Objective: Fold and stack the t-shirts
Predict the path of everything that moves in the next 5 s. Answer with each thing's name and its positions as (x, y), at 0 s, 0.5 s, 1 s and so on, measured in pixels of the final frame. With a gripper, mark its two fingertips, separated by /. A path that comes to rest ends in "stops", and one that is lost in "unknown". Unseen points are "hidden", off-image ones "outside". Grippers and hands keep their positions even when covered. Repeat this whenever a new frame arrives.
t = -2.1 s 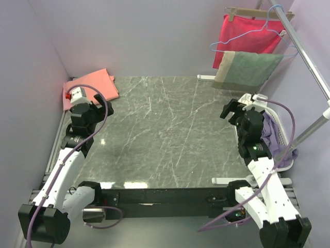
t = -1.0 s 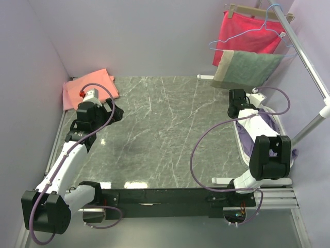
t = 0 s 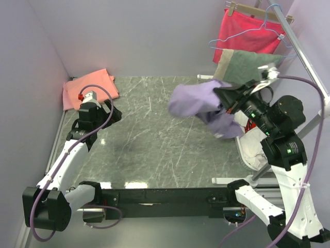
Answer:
purple t-shirt: (206, 107) (170, 124) (168, 124) (170, 123) (170, 123) (170, 123) (169, 123) (168, 127) (168, 131) (164, 121) (157, 125)
robot's left gripper: (106, 120)/(121, 113) (102, 119)/(117, 111) (105, 122)/(119, 114) (112, 123)/(126, 116) (129, 106)/(141, 100) (141, 103)/(153, 98) (148, 102)/(160, 98) (158, 98)/(170, 96) (156, 103)/(156, 103) (122, 88)/(122, 88) (97, 105)/(98, 105)
robot's right gripper: (213, 87)/(213, 87) (176, 102)/(176, 102) (152, 75)/(165, 72) (181, 113)/(193, 114) (176, 132)/(183, 137) (168, 138)/(171, 140) (174, 134)/(174, 134) (182, 132)/(182, 132) (191, 129)/(191, 129) (214, 115)/(214, 115) (227, 109)/(227, 109)

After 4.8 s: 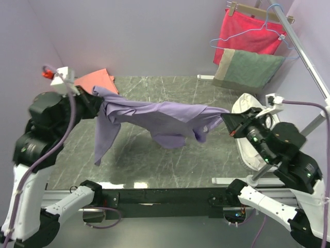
purple t-shirt: (154, 121) (162, 134) (161, 146) (161, 146) (161, 146) (161, 146) (157, 144) stops
robot's left gripper: (102, 97)/(102, 97) (108, 115)/(108, 115) (115, 128)/(130, 123) (135, 123)/(151, 121) (133, 132)/(149, 132) (135, 129)/(138, 129) (105, 113)/(107, 112) (95, 116)/(95, 115) (96, 128)/(100, 125) (95, 129)/(100, 126) (96, 130)/(100, 128)
robot's right gripper: (221, 112)/(221, 112) (214, 90)/(214, 90) (197, 102)/(197, 102) (195, 106)/(195, 106) (194, 108)/(194, 108) (194, 109)/(194, 109) (198, 109)/(198, 109) (202, 107)/(208, 108) (182, 88)/(191, 89) (175, 104)/(182, 106) (177, 107)/(182, 108)

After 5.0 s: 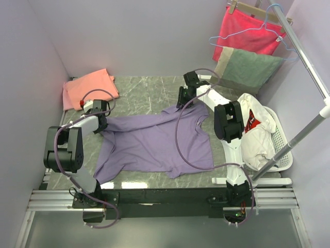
purple t-shirt: (156, 142) (156, 142) (158, 134) (160, 134) (160, 134) (159, 134) (156, 133) (152, 131) stops
robot's left gripper: (96, 130)/(100, 128) (98, 127)/(98, 127) (95, 117)/(98, 114) (104, 124)/(113, 118) (106, 126)/(114, 121) (108, 121)/(109, 121) (105, 110)/(105, 110) (88, 88)/(102, 80) (87, 104)/(101, 94) (105, 138)/(120, 129) (103, 151)/(117, 140)
robot's right gripper: (177, 107)/(181, 108) (178, 105)/(178, 105) (186, 77)/(186, 77) (186, 76)/(186, 76) (186, 81)/(186, 81) (186, 84)/(186, 84) (187, 84)/(187, 84) (186, 70)/(192, 73) (184, 75)/(196, 79) (180, 118)/(193, 119) (180, 144)/(193, 146)

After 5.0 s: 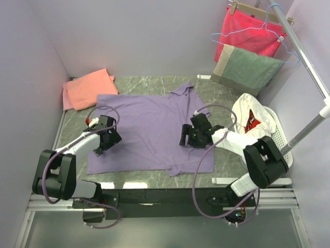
purple t-shirt: (151, 131) (154, 146) (155, 147) (155, 147) (155, 147) (155, 147) (155, 147) (155, 147) (155, 147) (155, 147) (152, 143)
robot's left gripper: (102, 152)/(117, 142) (107, 166)/(121, 154) (95, 131)/(109, 118) (95, 116)/(108, 106) (100, 113)/(111, 104) (102, 110)/(106, 106) (104, 108)/(104, 108) (104, 108)/(104, 108) (104, 108)/(104, 108) (102, 108)/(102, 108) (87, 97)/(87, 97)
robot's right gripper: (180, 145)/(193, 147) (184, 164)/(198, 167) (200, 115)/(216, 122) (196, 96)/(209, 102) (193, 95)/(204, 101) (193, 104)/(204, 110) (193, 96)/(202, 101) (192, 100)/(200, 105) (193, 99)/(199, 102) (195, 96)/(195, 96) (198, 84)/(198, 84)

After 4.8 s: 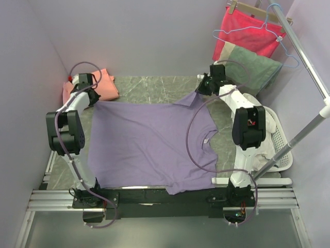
purple t-shirt: (153, 145) (150, 140) (150, 146) (150, 149) (150, 149) (149, 148) (147, 145) (144, 142) (144, 141) (144, 141) (146, 140)
robot's left gripper: (94, 101)/(94, 101) (87, 103)/(87, 103) (88, 113)/(88, 113) (82, 135)/(93, 124) (91, 121)/(102, 108) (97, 125)/(107, 113) (92, 119)/(101, 107) (95, 120)/(106, 108) (95, 117)/(107, 104) (104, 119)/(114, 107) (112, 116)/(122, 104)
robot's right gripper: (196, 91)/(196, 91) (199, 92)/(199, 92) (201, 118)/(201, 118) (199, 126)/(209, 129) (193, 112)/(203, 115) (190, 113)/(198, 116) (196, 99)/(203, 103) (197, 99)/(205, 103) (178, 107)/(186, 109) (181, 107)/(189, 110) (187, 101)/(195, 105)

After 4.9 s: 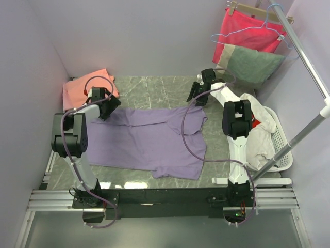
robot's left gripper: (110, 116)/(120, 105) (111, 118)/(121, 107) (103, 127)/(114, 115) (103, 127)/(114, 115) (104, 121)/(115, 109) (97, 109)/(109, 97) (99, 116)/(111, 104) (100, 120)/(113, 108) stops
robot's right gripper: (187, 101)/(195, 105) (186, 96)/(195, 99) (184, 115)/(193, 118) (189, 108)/(199, 110) (197, 105)/(206, 107) (179, 104)/(189, 106) (181, 113)/(190, 115) (185, 108)/(194, 111) (185, 109)/(195, 112) (178, 109)/(192, 112) (168, 112)/(182, 114)

